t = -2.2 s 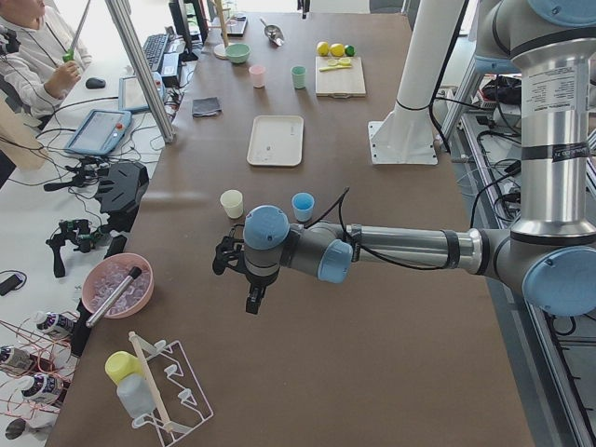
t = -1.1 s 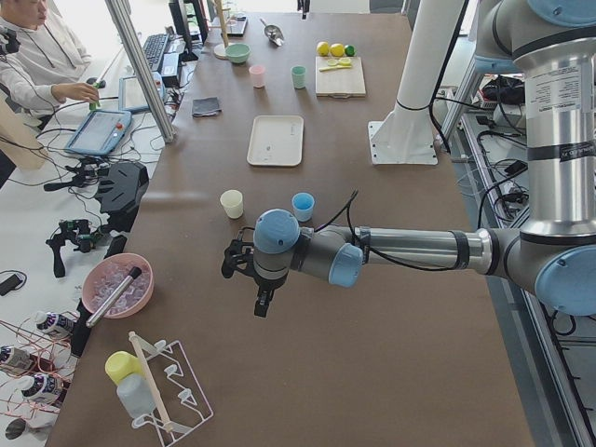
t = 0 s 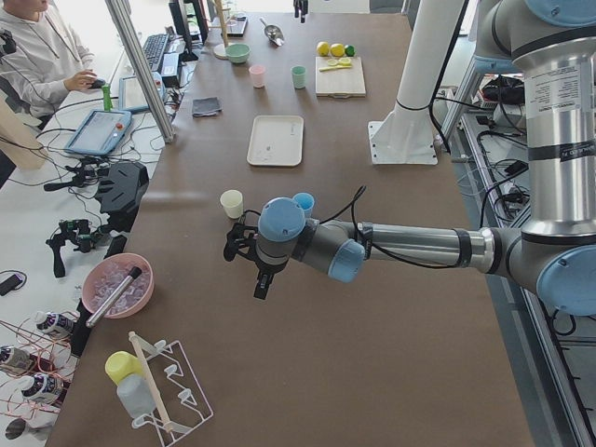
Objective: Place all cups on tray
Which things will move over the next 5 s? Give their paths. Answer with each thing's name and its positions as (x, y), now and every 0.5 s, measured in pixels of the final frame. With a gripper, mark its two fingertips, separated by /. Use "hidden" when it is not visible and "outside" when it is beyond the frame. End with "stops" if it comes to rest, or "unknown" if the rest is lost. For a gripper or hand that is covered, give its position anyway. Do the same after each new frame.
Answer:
blue cup: (303, 207) hidden hidden hidden (303, 207) (303, 207) (303, 207) (297, 185) (287, 148) stops
left gripper: (259, 298)/(261, 293) (261, 262)/(262, 257) (261, 240)/(262, 236) (266, 232)/(267, 228) (273, 227)/(274, 223) (285, 223)/(285, 218) (298, 219)/(298, 213) (297, 194)/(297, 188) (286, 155)/(286, 150) (283, 151)/(284, 147) (281, 151)/(282, 146)
right gripper: (303, 23)/(304, 21) (293, 41)/(294, 39) (295, 61)/(296, 58) (296, 68)/(297, 65) (298, 71)/(299, 68) (293, 71)/(294, 68) (287, 69)/(288, 67) (285, 73)/(286, 70) (285, 80)/(286, 78) (284, 86)/(285, 83) (284, 91)/(285, 89)

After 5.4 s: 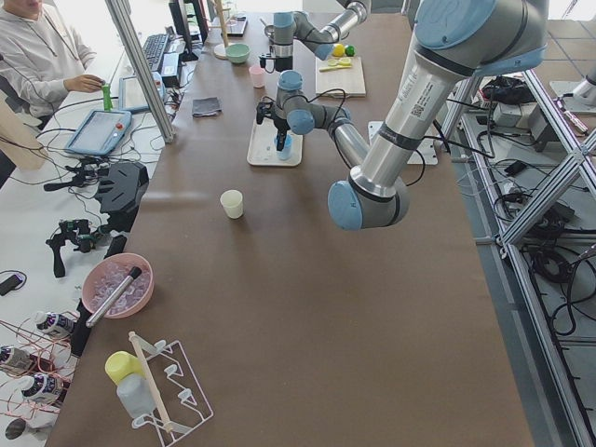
pink cup: (257, 76) (257, 76) (257, 76) (257, 78) (256, 82) (255, 85) (257, 92) (264, 101) (269, 109) hidden hidden
pale yellow cup: (232, 204) (232, 204) (232, 204) (232, 204) (232, 204) (232, 204) (234, 195) (237, 175) (244, 157) (259, 147) (266, 142)
left gripper: (279, 151)/(281, 146) (264, 158)/(265, 154) (245, 172)/(244, 168) (234, 186)/(231, 181) (232, 197)/(229, 193) (230, 209)/(226, 205) (230, 207)/(226, 202) (234, 185)/(230, 181) (240, 165)/(237, 161) (257, 153)/(254, 150) (256, 163)/(252, 160)
right gripper: (283, 96)/(284, 93) (266, 72)/(266, 69) (258, 68)/(259, 65) (255, 70)/(256, 67) (255, 75)/(256, 72) (255, 80)/(256, 77) (258, 87)/(259, 84) (264, 97)/(265, 94) (269, 104)/(270, 101) (268, 104)/(269, 101) (267, 92)/(268, 90)

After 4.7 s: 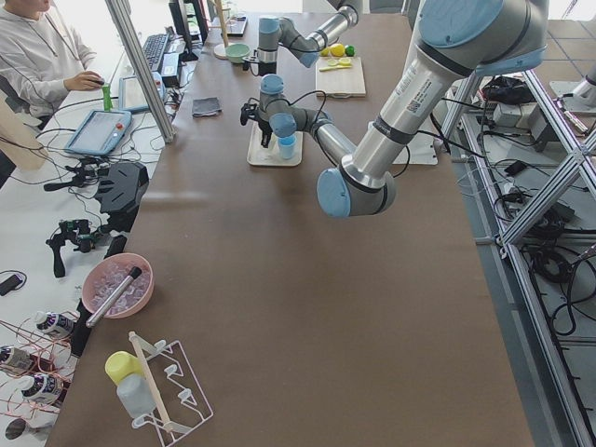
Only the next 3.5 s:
left gripper: (265, 147)/(263, 144) (247, 177)/(243, 174) (229, 207)/(224, 204) (212, 238)/(204, 234) (212, 271)/(205, 268) (220, 292)/(214, 289) (228, 292)/(222, 288) (236, 292)/(231, 288)
right gripper: (268, 103)/(269, 101) (266, 83)/(267, 80) (264, 63)/(265, 60) (262, 42)/(263, 39) (277, 25)/(278, 23) (286, 18)/(287, 16) stops

